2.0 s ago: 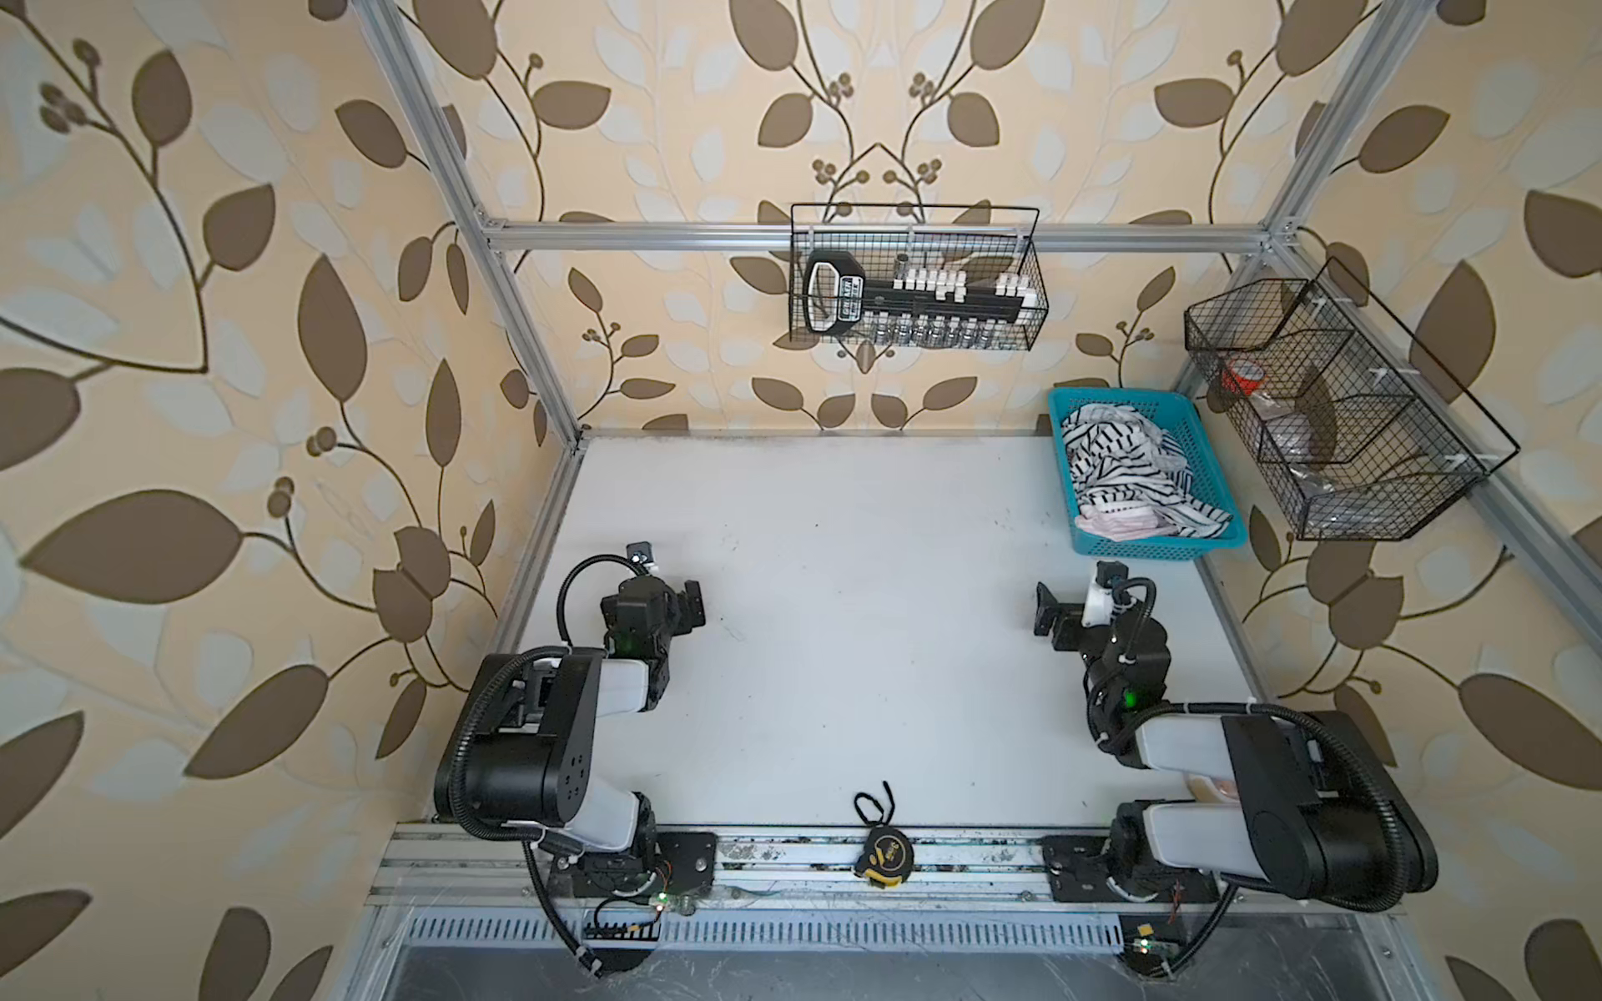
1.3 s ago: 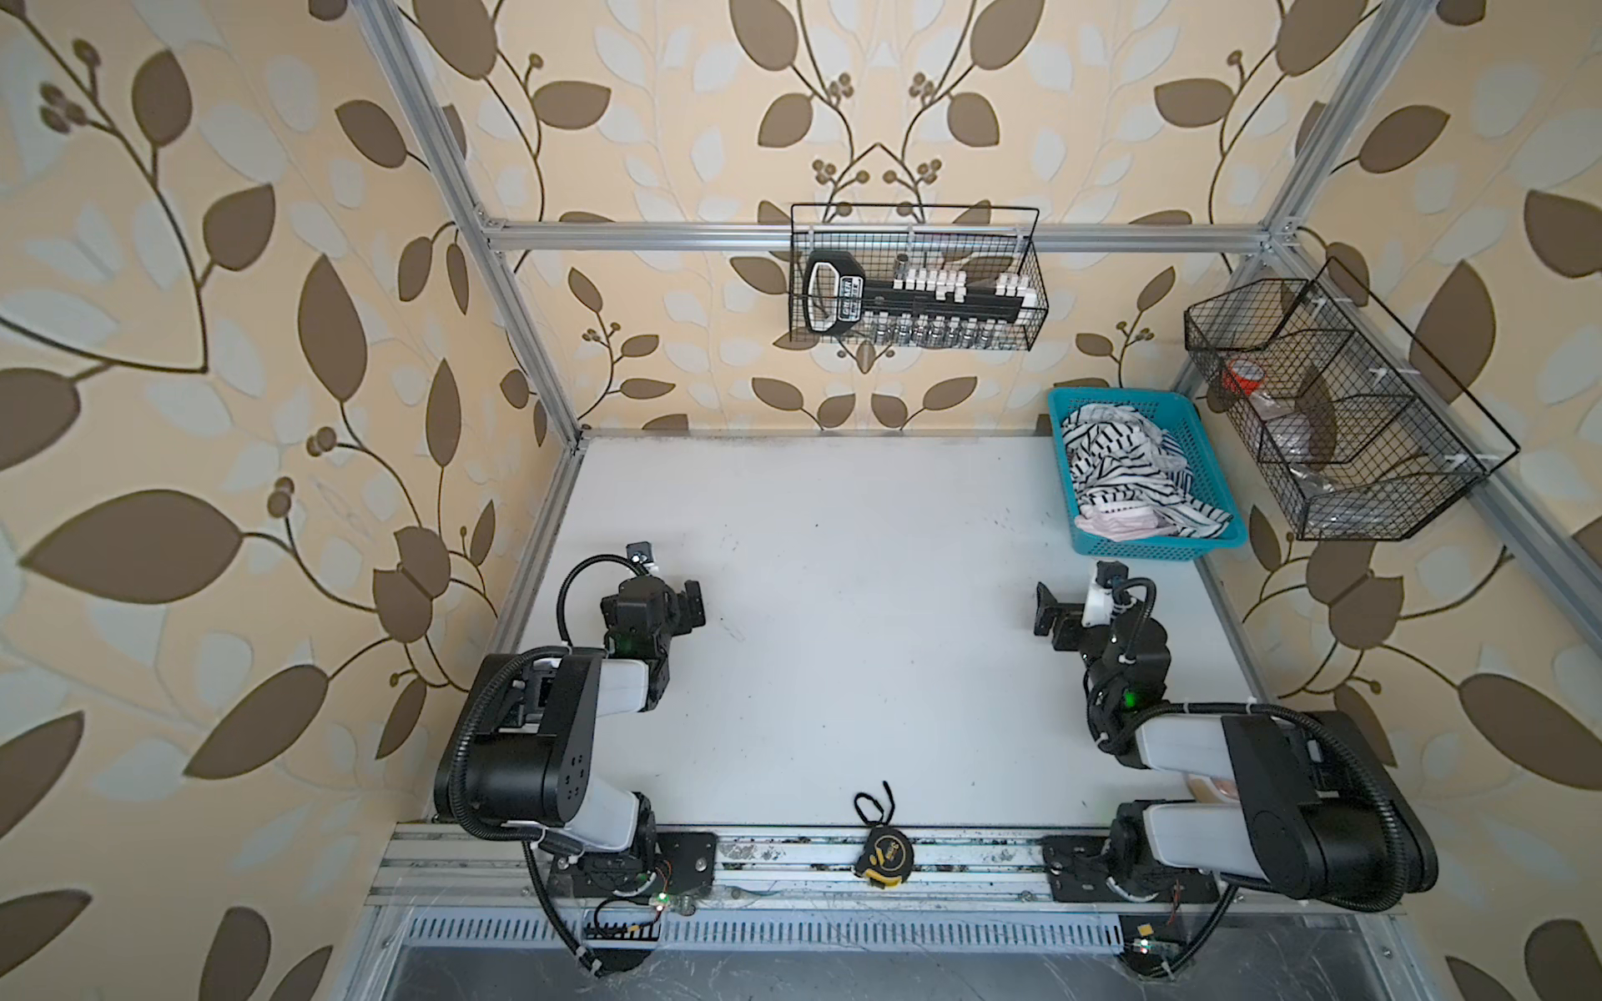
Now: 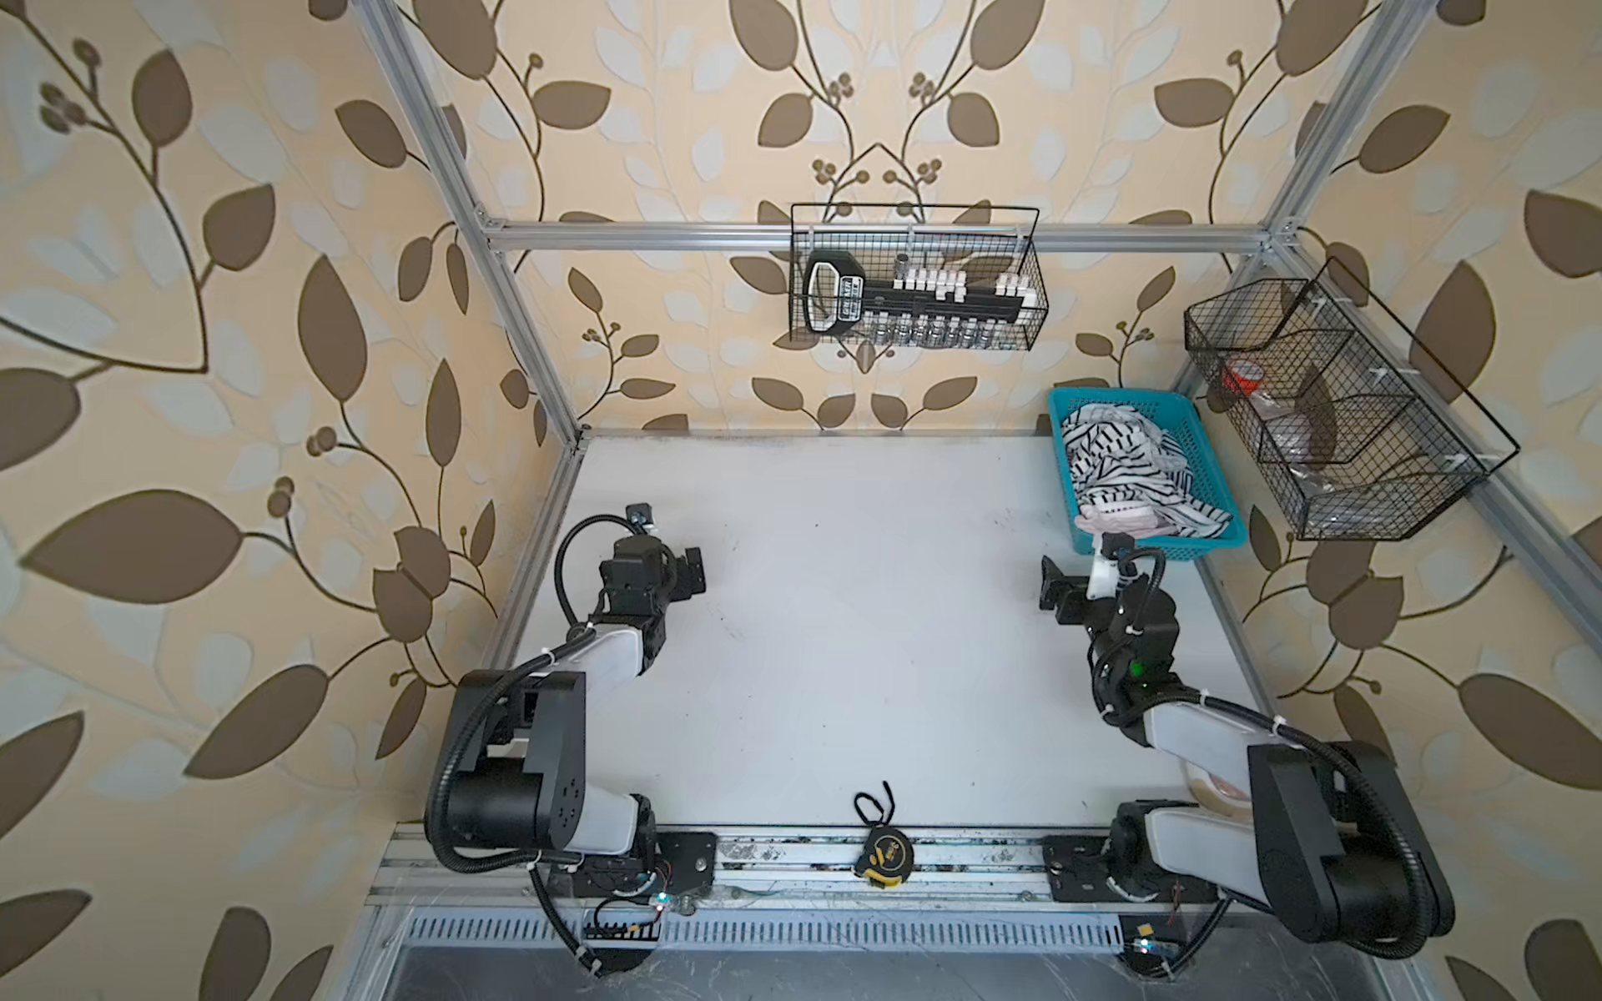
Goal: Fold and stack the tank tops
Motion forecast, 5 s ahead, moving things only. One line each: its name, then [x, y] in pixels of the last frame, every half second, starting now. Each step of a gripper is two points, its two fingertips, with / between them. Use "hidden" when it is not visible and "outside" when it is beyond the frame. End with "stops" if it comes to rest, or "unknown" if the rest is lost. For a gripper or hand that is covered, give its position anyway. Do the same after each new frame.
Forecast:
black-and-white striped tank top: [1134, 465] [1134, 465] [1134, 465] [1134, 465] [1134, 465] [1133, 465] [1129, 460] [1118, 447] [1059, 471] [958, 513] [891, 600]
robot's left gripper: [629, 562]/[688, 556] [695, 542]/[749, 543] [739, 536]/[787, 545] [743, 535]/[791, 546] [744, 539]/[792, 550] [745, 540]/[793, 551] [744, 540]/[793, 551] [744, 537]/[793, 550] [739, 532]/[789, 545] [718, 523]/[773, 537] [697, 536]/[756, 544]
robot's right gripper: [1045, 559]/[1104, 559] [1053, 510]/[1115, 509] [1064, 486]/[1126, 489] [1081, 474]/[1138, 484] [1090, 483]/[1127, 495] [1098, 487]/[1107, 490] [1099, 475]/[1100, 475] [1114, 434]/[1115, 435] [1098, 369]/[1099, 369] [969, 417]/[970, 417] [850, 557]/[851, 556]

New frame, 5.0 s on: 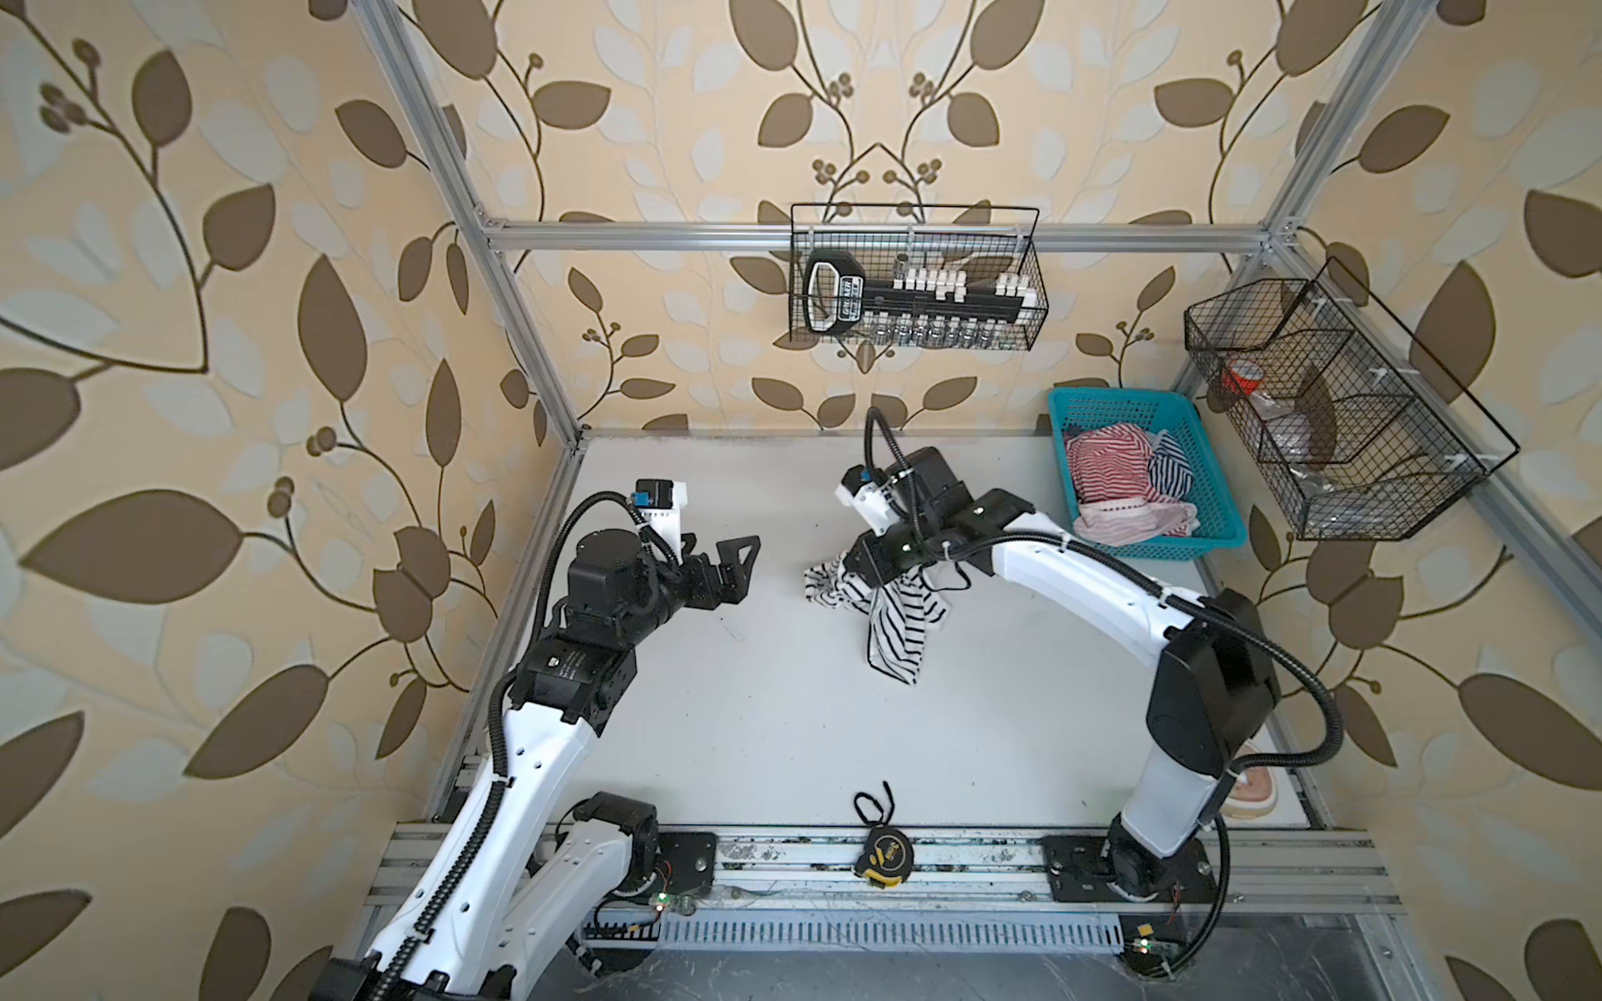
black-and-white striped tank top: [886, 606] [864, 610] [869, 606] [869, 606] [869, 605] [870, 604] [874, 605] [877, 607] [882, 630] [881, 656] [882, 654]
robot's left gripper: [696, 537]/[755, 544] [689, 559]/[749, 559] [741, 636]/[792, 635] [781, 670]/[829, 671] [792, 671]/[826, 669] [804, 658]/[804, 658] [803, 649]/[804, 649] [801, 641]/[802, 641] [782, 644]/[798, 646] [800, 686]/[825, 688] [829, 760]/[861, 770]
robot's right gripper: [844, 565]/[845, 565] [858, 601]/[885, 589] [929, 688]/[955, 682] [917, 675]/[940, 672] [916, 673]/[920, 672] [937, 653]/[937, 653] [907, 685]/[937, 680] [938, 669]/[939, 669] [1004, 630]/[1005, 630] [987, 648]/[1007, 649] [978, 649]/[1015, 649]

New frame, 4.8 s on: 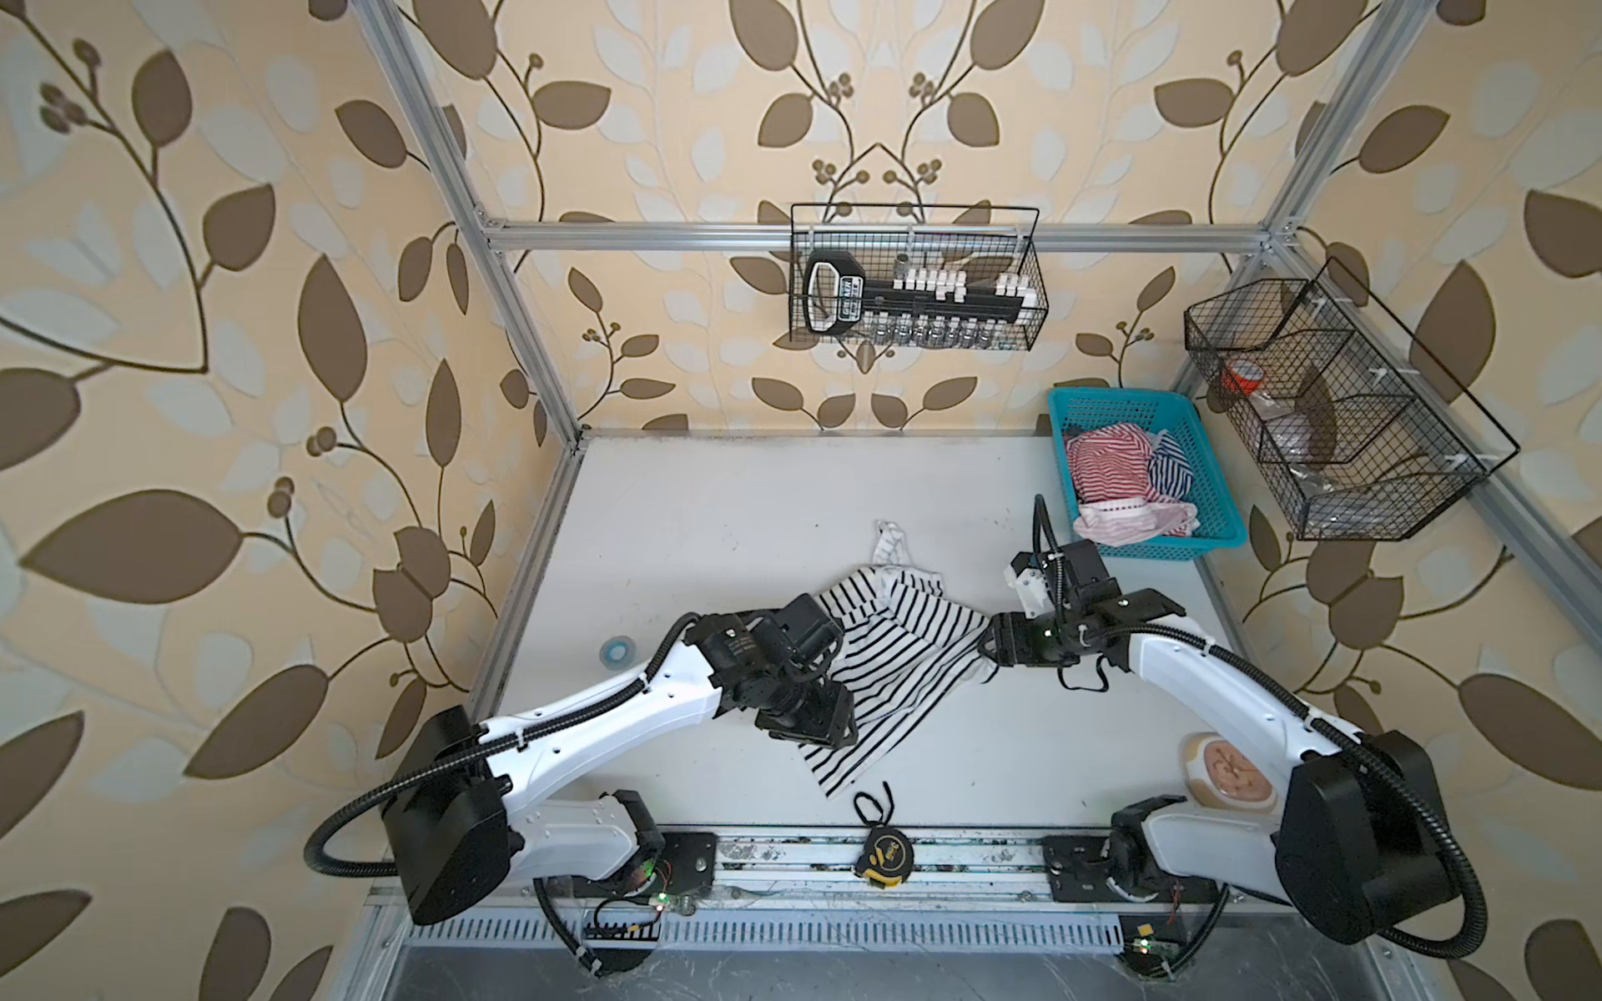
black-and-white striped tank top: [881, 656] [883, 653] [887, 646] [889, 634] [886, 628] [882, 620] [881, 606] [897, 529] [895, 518] [890, 507] [897, 446]
robot's left gripper: [823, 732]/[854, 740] [829, 763]/[860, 772] [846, 759]/[847, 759] [837, 654]/[837, 654] [824, 655]/[824, 655] [822, 651]/[822, 651] [796, 615]/[796, 615] [773, 476]/[773, 476] [762, 426]/[762, 426] [772, 428]/[772, 428] [763, 354]/[763, 354]
robot's right gripper: [979, 648]/[1014, 649] [979, 654]/[1016, 655] [980, 654]/[1018, 656] [979, 658]/[1014, 660] [974, 673]/[1004, 676] [958, 662]/[978, 664] [991, 642]/[991, 643] [1024, 495]/[1025, 495] [1056, 411]/[1057, 411] [1032, 418]/[1032, 418] [1050, 323]/[1050, 323]

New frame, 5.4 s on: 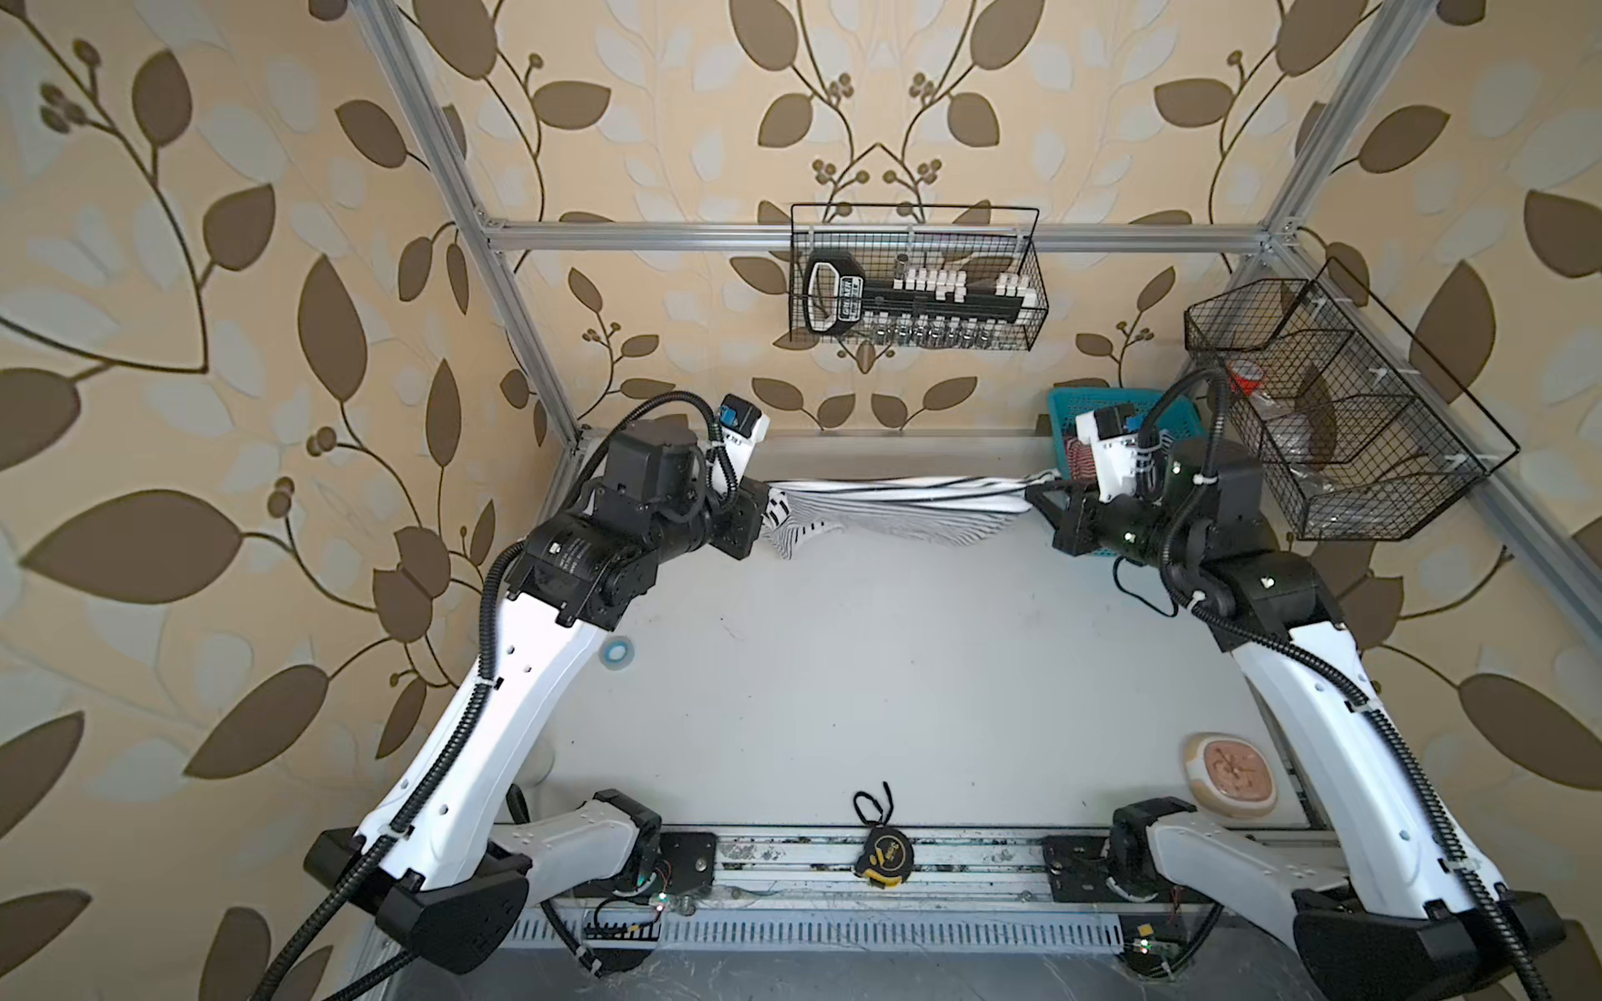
black-and-white striped tank top: [899, 508] [894, 514] [912, 439] [905, 522] [869, 613] [869, 613] [869, 614] [870, 618] [871, 622] [857, 627] [853, 631]
robot's left gripper: [763, 489]/[763, 489] [783, 438]/[783, 438] [787, 316]/[787, 316] [803, 531]/[810, 536] [775, 627]/[815, 654] [809, 509]/[838, 517] [816, 483]/[841, 488] [812, 502]/[835, 505] [797, 505]/[818, 506] [749, 527]/[775, 523] [775, 484]/[804, 477]
robot's right gripper: [1028, 491]/[1028, 491] [1025, 449]/[1025, 449] [1075, 316]/[1075, 316] [993, 556]/[998, 555] [982, 629]/[1014, 622] [939, 604]/[959, 604] [936, 674]/[951, 675] [938, 693]/[953, 693] [985, 680]/[986, 680] [1020, 644]/[1035, 647] [928, 653]/[946, 651]

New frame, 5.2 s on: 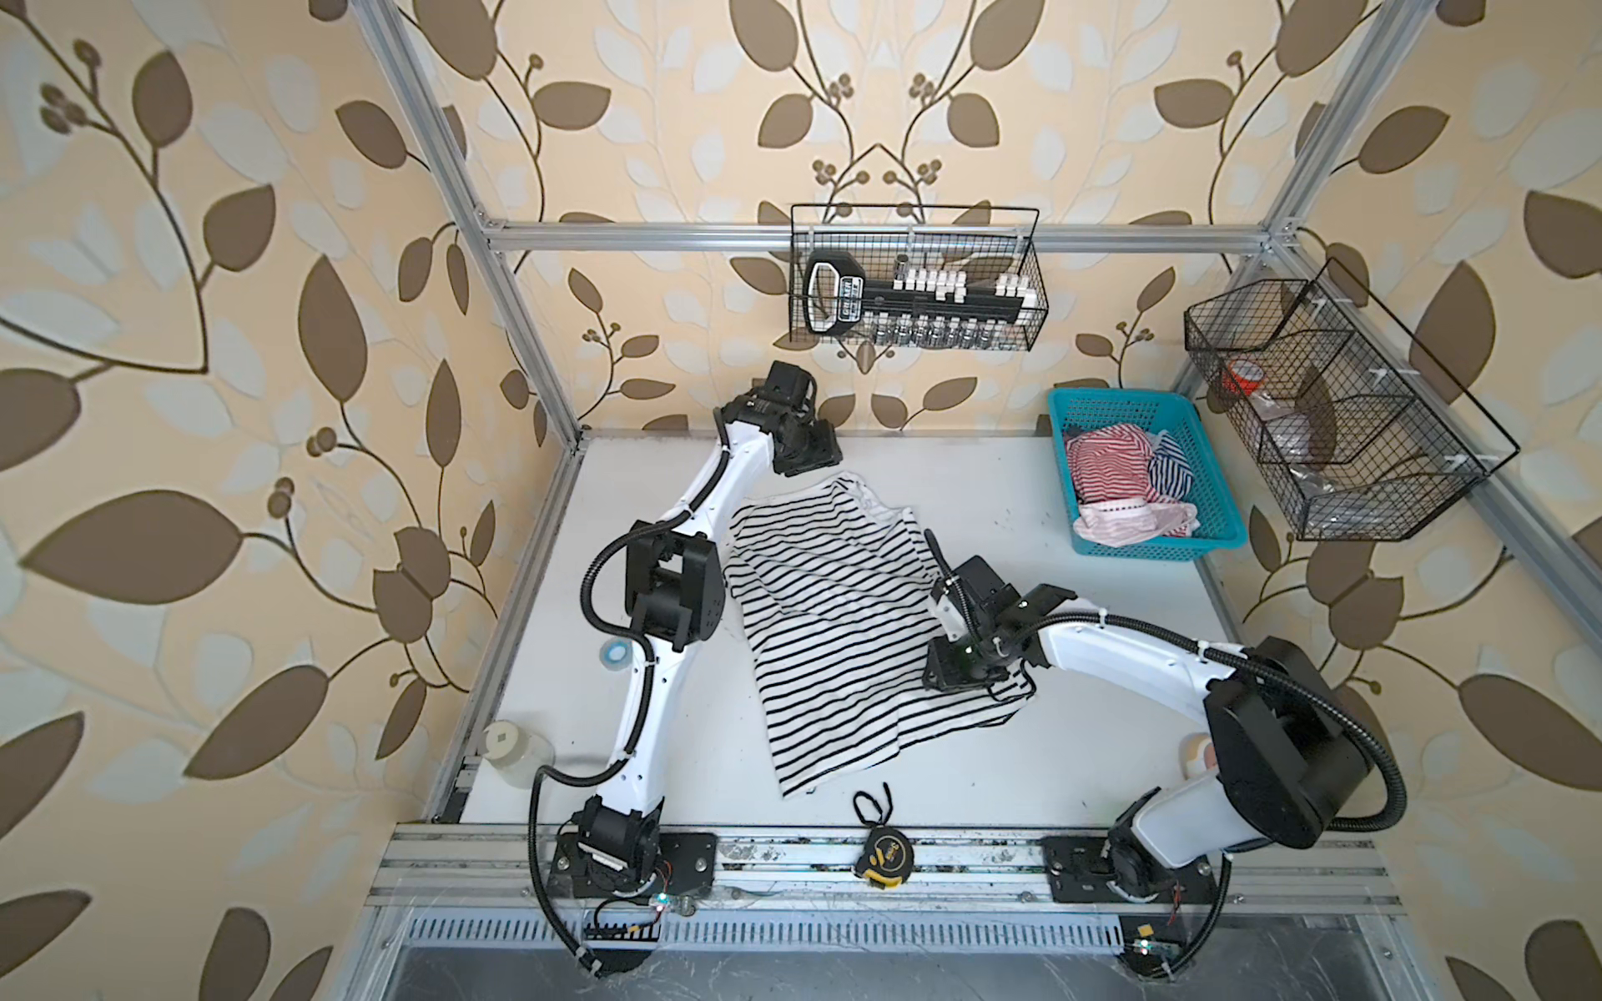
black-and-white striped tank top: [851, 633] [851, 633] [833, 623] [825, 610] stops
robot's left gripper: [817, 456]/[841, 451] [832, 495]/[850, 488] [772, 496]/[780, 489] [729, 528]/[735, 520] [722, 569]/[727, 560] [695, 537]/[705, 524] [707, 545]/[718, 537] [710, 546]/[721, 539] [689, 542]/[699, 534] [677, 535]/[696, 522] [659, 499]/[691, 476]
robot's right gripper: [925, 683]/[943, 681] [942, 695]/[962, 695] [984, 678]/[1004, 681] [968, 619]/[984, 620] [948, 533]/[955, 534] [954, 557]/[975, 557] [969, 680]/[997, 679] [953, 708]/[964, 708] [988, 691]/[988, 691] [996, 700]/[1002, 700] [980, 701]/[1007, 702]

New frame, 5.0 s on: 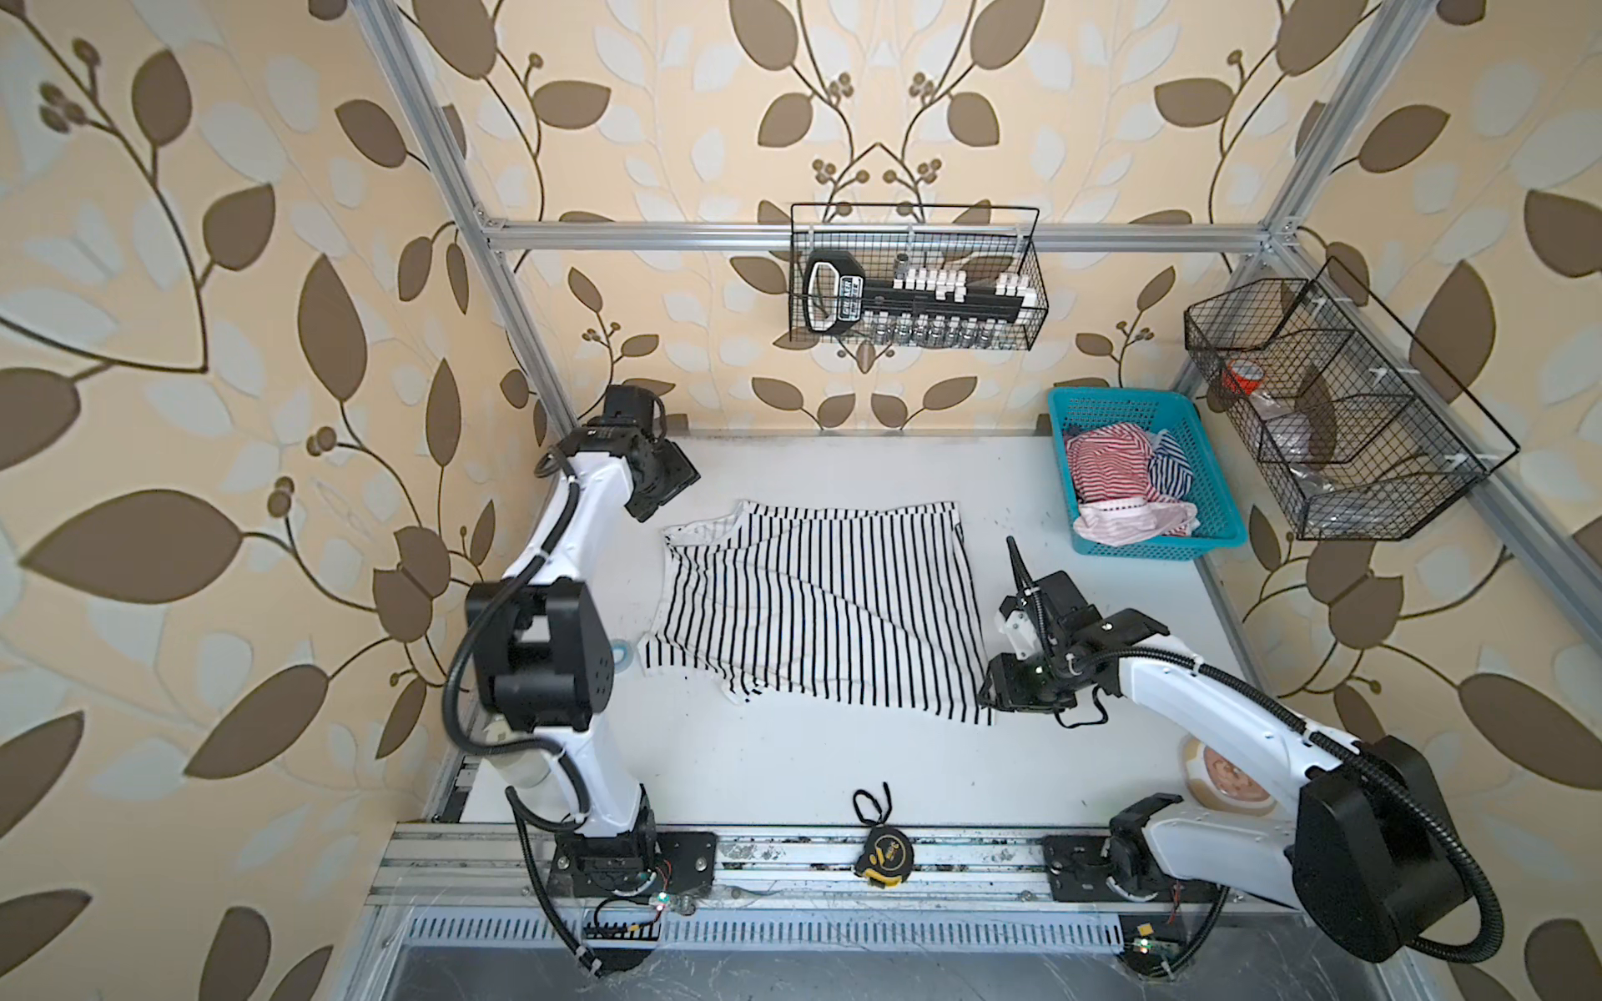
robot's left gripper: [659, 499]/[690, 476] [703, 664]/[727, 656] [715, 718]/[738, 710] [722, 708]/[742, 701] [729, 700]/[744, 694] [736, 697]/[736, 697] [733, 700]/[733, 700] [741, 682]/[741, 682] [750, 666]/[750, 666] [752, 646]/[752, 646] [743, 632]/[771, 626]
robot's right gripper: [980, 701]/[1007, 702] [973, 711]/[999, 711] [975, 706]/[996, 708] [973, 703]/[993, 706] [974, 706]/[985, 707] [985, 704]/[986, 704] [999, 702]/[1000, 702] [1006, 678]/[1006, 679] [998, 641]/[1001, 641] [984, 627]/[994, 629] [982, 604]/[1005, 611]

